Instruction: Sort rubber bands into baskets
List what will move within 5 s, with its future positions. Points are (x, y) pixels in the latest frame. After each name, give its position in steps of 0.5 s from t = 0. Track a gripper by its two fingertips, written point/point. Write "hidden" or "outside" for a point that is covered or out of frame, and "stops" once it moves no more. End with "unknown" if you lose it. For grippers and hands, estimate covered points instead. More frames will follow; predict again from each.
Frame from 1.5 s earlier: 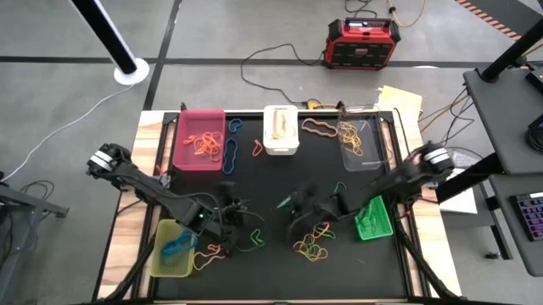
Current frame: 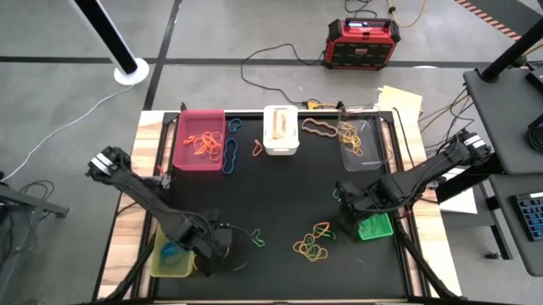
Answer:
beige rubber band: (208, 259) (208, 259) (208, 258) (214, 245) (242, 182) (267, 137) (280, 126) (284, 127) stops
green rubber band: (339, 191) hidden hidden hidden hidden hidden hidden (365, 212) stops
left gripper: (216, 250)/(208, 259) (215, 251)/(208, 258) (213, 252)/(209, 256) (218, 238)/(215, 241) (247, 167)/(245, 170) (269, 121)/(269, 125) (279, 118)/(279, 124) (279, 116)/(277, 128) (256, 127)/(255, 140) (242, 132)/(244, 145) (240, 133)/(243, 146)
right gripper: (350, 206)/(357, 213) (346, 201)/(353, 208) (342, 196)/(349, 204) (339, 193)/(346, 200) (339, 193)/(343, 198) (340, 195)/(342, 197) (348, 198)/(351, 201) (355, 197)/(361, 202) (335, 183)/(342, 193) (326, 187)/(331, 197) (323, 189)/(328, 199)

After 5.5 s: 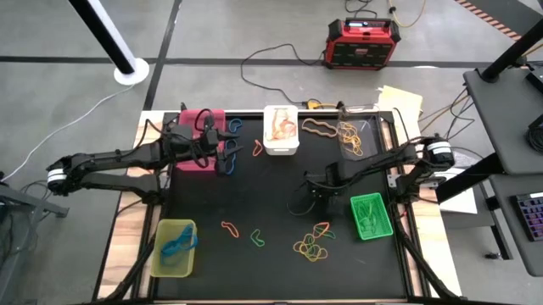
orange rubber band: (321, 229) (321, 229) (321, 229) (321, 229) (312, 221) (304, 212) (296, 204) (297, 204) (298, 204) (299, 203) (287, 197)
left gripper: (240, 134)/(243, 147) (242, 144)/(244, 157) (244, 154)/(245, 166) (245, 164)/(246, 175) (245, 167)/(246, 178) (245, 169)/(245, 180) (244, 172)/(245, 182) (253, 180)/(255, 190) (261, 182)/(261, 192) stops
right gripper: (321, 190)/(326, 200) (320, 199)/(326, 209) (320, 209)/(325, 217) (319, 219)/(325, 226) (312, 214)/(316, 219) (304, 208)/(307, 213) (297, 203)/(299, 206) (298, 202)/(300, 204) (300, 201)/(301, 204) (301, 201)/(303, 203) (290, 194)/(291, 196)

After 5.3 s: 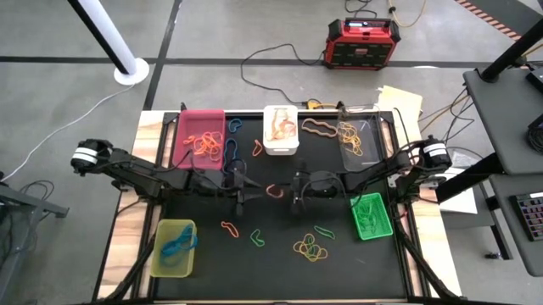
orange rubber band: (275, 191) (274, 192) (269, 192) (266, 192) (260, 190) (236, 167) (211, 144) (206, 145) stops
left gripper: (262, 186)/(262, 196) (260, 186)/(261, 199) (262, 188)/(262, 203) (260, 188)/(260, 201) (259, 190)/(259, 193) (236, 165)/(236, 169) (214, 140)/(212, 144) (215, 137)/(207, 146) (223, 150)/(216, 158) (231, 162)/(226, 171) (233, 165)/(228, 174)
right gripper: (278, 186)/(278, 189) (277, 186)/(277, 189) (269, 186)/(269, 188) (265, 185)/(265, 187) (265, 183)/(266, 194) (269, 176)/(269, 187) (273, 168)/(271, 179) (281, 177)/(280, 188) (290, 206)/(293, 214) (299, 234)/(305, 241) (299, 235)/(305, 240)

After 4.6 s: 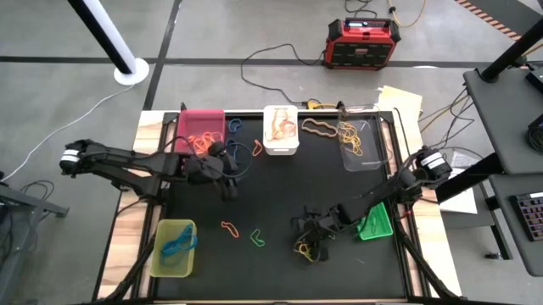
yellow rubber band: (305, 246) (302, 238) (298, 231) (296, 214) (305, 169) hidden hidden (350, 140) (350, 140) hidden hidden
yellow rubber band: (315, 252) (312, 248) (309, 244) stops
green rubber band: (312, 249) hidden hidden hidden (305, 220) stops
left gripper: (232, 164)/(227, 174) (233, 165)/(228, 175) (234, 166)/(229, 175) (234, 167)/(230, 176) (234, 167)/(230, 176) (234, 167)/(230, 176) (234, 168)/(230, 177) (234, 169)/(230, 178) (238, 158)/(234, 169) (237, 152)/(232, 165) (236, 153)/(228, 162)
right gripper: (300, 240)/(308, 247) (298, 234)/(304, 239) (296, 228)/(299, 231) (297, 212)/(299, 215) (316, 160)/(318, 164) (343, 130)/(345, 134) (343, 131)/(346, 138) (344, 132)/(348, 142) (333, 130)/(335, 141) stops

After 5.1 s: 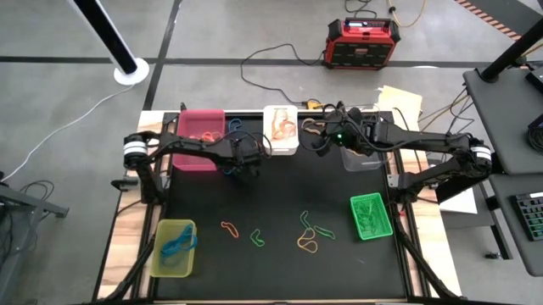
long blue rubber band: (229, 156) (229, 156) (229, 156) hidden (220, 220) (193, 235) hidden (176, 242) stops
left gripper: (236, 153)/(227, 162) (232, 158)/(229, 160) (232, 158)/(230, 160) (235, 178)/(232, 180) (215, 213)/(213, 216) (187, 235)/(182, 238) (183, 238)/(174, 243) (196, 224)/(186, 231) (223, 194)/(215, 202) (245, 163)/(239, 172) (258, 145)/(253, 153)

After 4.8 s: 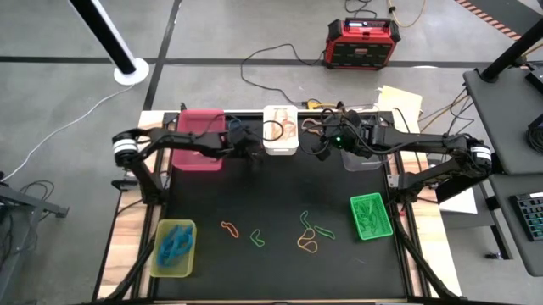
orange rubber band: (229, 229) (229, 229) (229, 229) (229, 229) (229, 229) (229, 229) (229, 229) (230, 230) (231, 231) (225, 204) (214, 156)
orange rubber band: (257, 147) hidden hidden hidden hidden hidden (215, 157) stops
left gripper: (259, 144)/(253, 154) (258, 146)/(254, 152) (256, 148)/(253, 150) (243, 146)/(240, 148) (214, 147)/(211, 150) (216, 153)/(211, 162) (224, 192)/(216, 202) (229, 221)/(222, 229) (230, 228)/(227, 232) (223, 203)/(221, 206) (211, 155)/(210, 158)
right gripper: (330, 134)/(333, 145) (330, 134)/(333, 145) (330, 134)/(333, 145) (330, 134)/(333, 145) (330, 134)/(333, 145) (330, 135)/(333, 146) (329, 142)/(331, 153) (327, 147)/(330, 158) stops

